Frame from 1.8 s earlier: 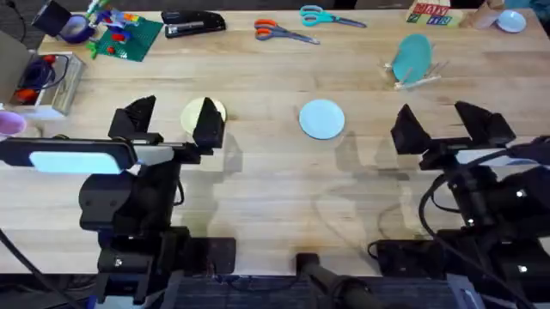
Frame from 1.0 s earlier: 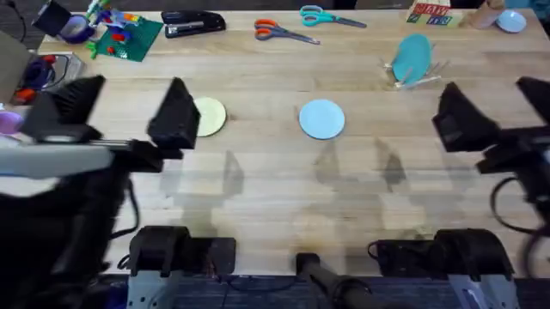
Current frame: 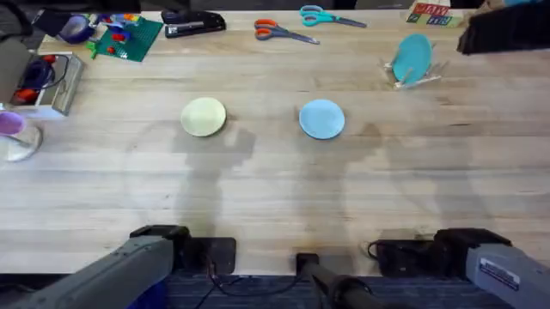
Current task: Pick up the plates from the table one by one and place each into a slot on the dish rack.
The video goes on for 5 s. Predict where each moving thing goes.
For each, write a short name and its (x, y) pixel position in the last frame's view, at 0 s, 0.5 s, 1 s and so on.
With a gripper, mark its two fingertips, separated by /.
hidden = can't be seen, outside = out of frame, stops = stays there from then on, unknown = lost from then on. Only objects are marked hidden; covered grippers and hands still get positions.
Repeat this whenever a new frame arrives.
robot's left gripper: (101, 2)/outside (132, 6)/(164, 4) (175, 19)/(175, 19) (224, 46)/(224, 45) (271, 72)/(271, 72) (298, 90)/(298, 90) (305, 96)/(305, 96) (311, 105)/(311, 105) (314, 107)/(314, 107) (309, 103)/(309, 103) (309, 107)/(309, 107)

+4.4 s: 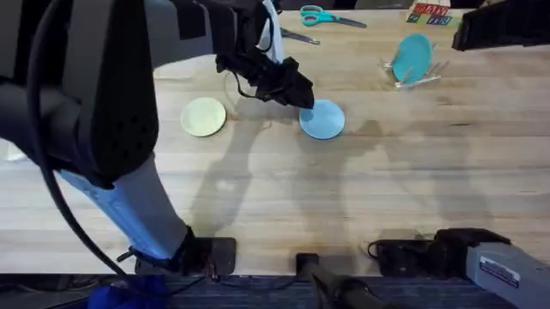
robot's left gripper: (311, 103)/(311, 103) (309, 104)/(309, 104) (310, 116)/(310, 116) stops
robot's right gripper: (462, 42)/(529, 39) (462, 42)/(529, 39) (462, 42)/(529, 39) (457, 52)/(522, 50) (407, 66)/(453, 68) (366, 96)/(399, 107) (345, 101)/(375, 114) (331, 101)/(359, 114) (337, 104)/(352, 112) (345, 108)/(345, 108) (345, 111)/(345, 111)

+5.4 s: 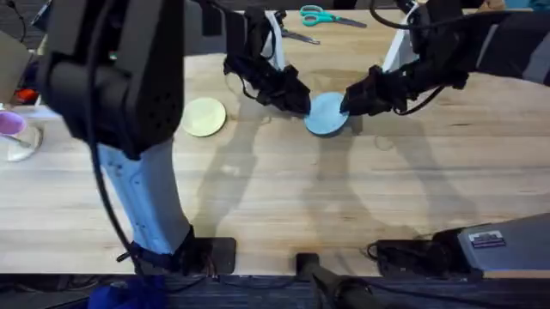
light blue plate: (327, 113) (347, 110) (386, 88) (424, 66) (462, 45) (472, 34) (482, 22) (480, 20) (472, 22) (464, 25) (455, 31)
robot's left gripper: (308, 110)/(308, 110) (293, 88)/(293, 88) (265, 78)/(265, 78) (240, 82)/(240, 82) (214, 76)/(261, 90) stops
robot's right gripper: (345, 111)/(345, 111) (366, 103)/(366, 103) (413, 69)/(413, 69) (450, 39)/(450, 39) (483, 26)/(483, 26) outside outside (499, 3)/(499, 3) (494, 2)/(494, 2) (482, 9)/(482, 9) (477, 12)/(477, 12)

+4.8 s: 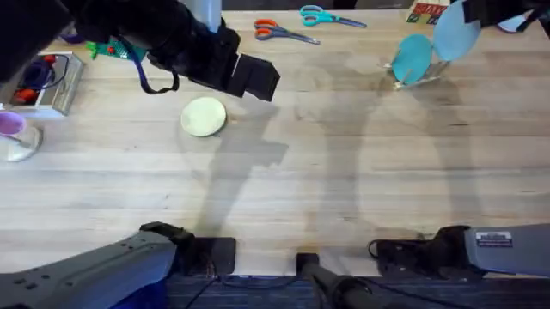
light blue plate: (457, 29) (452, 33) (447, 36) (440, 40) (433, 44) (427, 47) (424, 49) (421, 52) stops
robot's right gripper: (477, 12)/(477, 12) (473, 13)/(473, 13) (462, 21)/(462, 21) (459, 22)/(459, 22) (447, 26)/(447, 26) (443, 29)/(443, 29) (443, 30)/(444, 29) (441, 30)/(446, 28) (442, 29)/(446, 27) (447, 7)/outside (403, 9)/outside

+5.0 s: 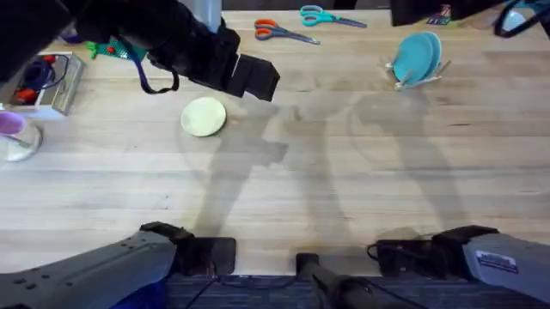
pale yellow plate: (204, 117) (204, 117) (204, 117) (204, 117) (204, 117) (204, 117) (204, 117) (204, 117) (203, 116) (202, 110) (204, 105)
robot's left gripper: (214, 76)/(260, 90) (233, 83)/(239, 85) (204, 88)/(204, 88) (172, 82)/(172, 82) (172, 95)/(172, 95) (177, 108)/(177, 108) (180, 112)/(180, 112) (179, 108)/(179, 108) (184, 113)/(184, 113) (188, 114)/(188, 114) (190, 108)/(190, 108)
robot's right gripper: (403, 9)/outside (350, 13)/(400, 4) (348, 13)/(397, 6) (348, 13)/(397, 7) (347, 13)/(396, 7) (347, 13)/(396, 7) (347, 13)/(396, 7) (347, 13)/(396, 7) (347, 13)/(396, 7) (347, 13)/(396, 7) (342, 13)/(389, 11)

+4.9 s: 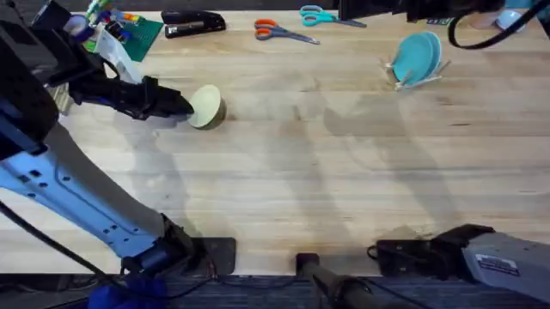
robot's right gripper: (346, 12)/(394, 9) (309, 29)/(348, 35) (284, 28)/(323, 35) (241, 57)/(279, 63) (235, 68)/(270, 80) (216, 76)/(250, 88) (203, 85)/(237, 96) (201, 88)/(233, 100) (200, 86)/(232, 98) (206, 88)/(227, 97) (219, 93)/(219, 93)

